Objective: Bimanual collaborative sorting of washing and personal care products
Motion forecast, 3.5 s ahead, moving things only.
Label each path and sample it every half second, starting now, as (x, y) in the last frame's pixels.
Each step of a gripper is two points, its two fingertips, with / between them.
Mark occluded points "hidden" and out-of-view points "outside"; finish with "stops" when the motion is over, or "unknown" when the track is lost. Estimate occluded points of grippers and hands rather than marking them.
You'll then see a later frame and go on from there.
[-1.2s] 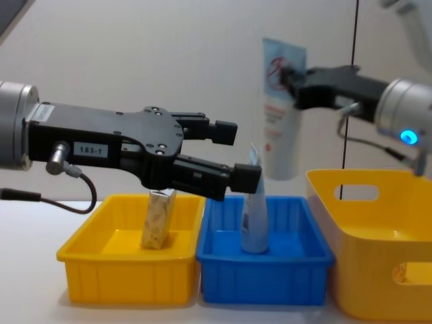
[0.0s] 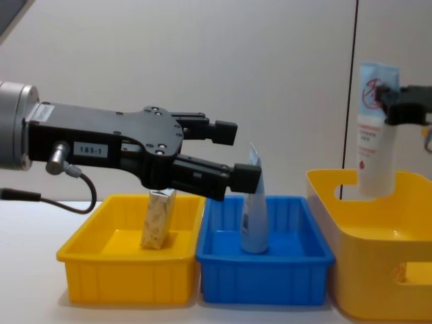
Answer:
white and light blue tube with red logo: (377, 130) (352, 159) (352, 165) (344, 201) (362, 207) (371, 227) (375, 234) (375, 235)
right gripper: (378, 95)/(383, 92) (350, 126)/(355, 123) (350, 133)/(356, 130) (340, 133)/(367, 126) (323, 122)/(367, 110) (311, 111)/(355, 98) (309, 115)/(350, 98) (320, 144)/(357, 121)

